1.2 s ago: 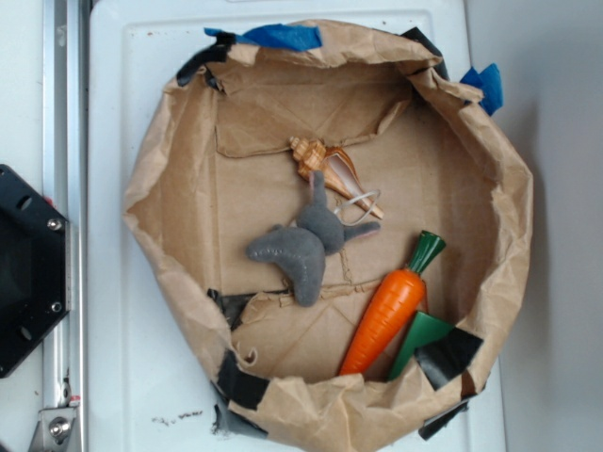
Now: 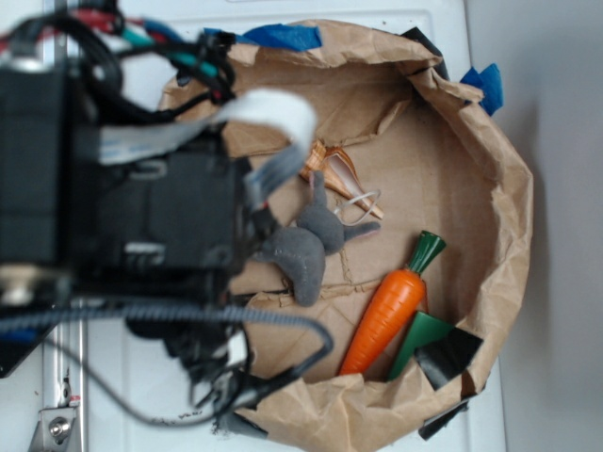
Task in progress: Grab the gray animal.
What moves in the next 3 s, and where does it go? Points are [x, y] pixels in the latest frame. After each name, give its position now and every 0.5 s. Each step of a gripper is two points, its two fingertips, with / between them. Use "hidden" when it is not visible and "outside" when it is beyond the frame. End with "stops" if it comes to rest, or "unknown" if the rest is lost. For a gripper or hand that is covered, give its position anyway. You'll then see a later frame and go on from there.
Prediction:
gray plush bunny: [307, 245] hidden [307, 245] [306, 245] [300, 249] [315, 245] [289, 235]
robot's right gripper: [176, 207]/[215, 324] [260, 171]/[312, 258] [260, 171]/[313, 258] [271, 176]/[323, 255] [288, 194]/[336, 262] [324, 187]/[367, 250] [317, 188]/[345, 237]

